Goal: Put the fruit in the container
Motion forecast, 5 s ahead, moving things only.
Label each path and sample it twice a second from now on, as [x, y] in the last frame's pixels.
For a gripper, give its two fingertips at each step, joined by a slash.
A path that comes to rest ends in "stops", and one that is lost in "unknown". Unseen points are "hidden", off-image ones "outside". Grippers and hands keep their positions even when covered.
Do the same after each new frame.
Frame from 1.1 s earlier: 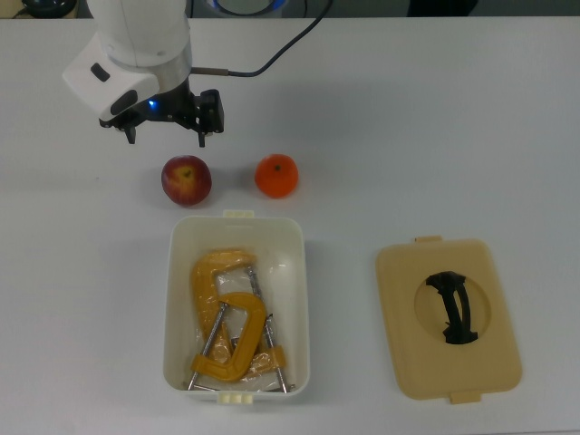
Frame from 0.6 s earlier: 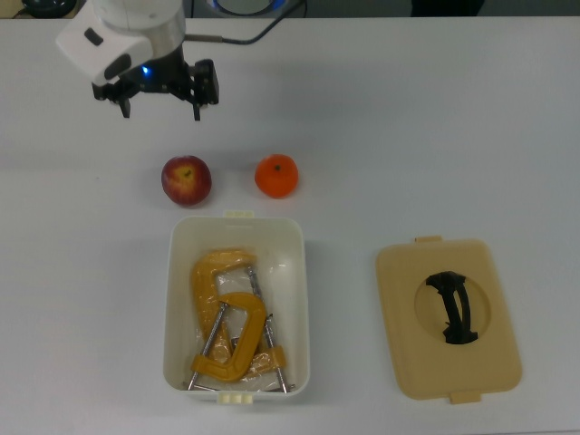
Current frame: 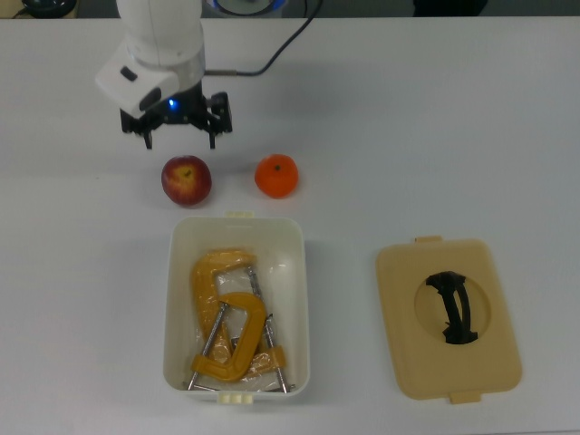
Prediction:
red apple: [187, 180] [187, 180] [187, 175] [187, 174] [202, 213] [220, 262] [222, 270] stops
gripper: [152, 144]/[210, 144] [164, 185]/[217, 182] [166, 187]/[213, 184] [165, 166]/[218, 164] [175, 218]/[234, 221] [198, 219]/[261, 220] [213, 152]/[271, 150] [249, 154]/[301, 148] [249, 173]/[297, 166] [254, 179]/[294, 173] [241, 170]/[290, 167]

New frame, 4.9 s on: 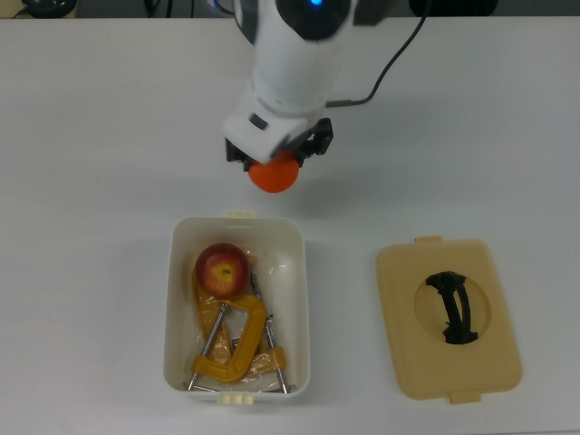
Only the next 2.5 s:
orange fruit: [274, 168] [249, 227] [272, 267] [280, 275] stops
gripper: [250, 167]/[296, 163] [217, 222]/[271, 225] [190, 199]/[253, 205] [170, 149]/[233, 154] stops

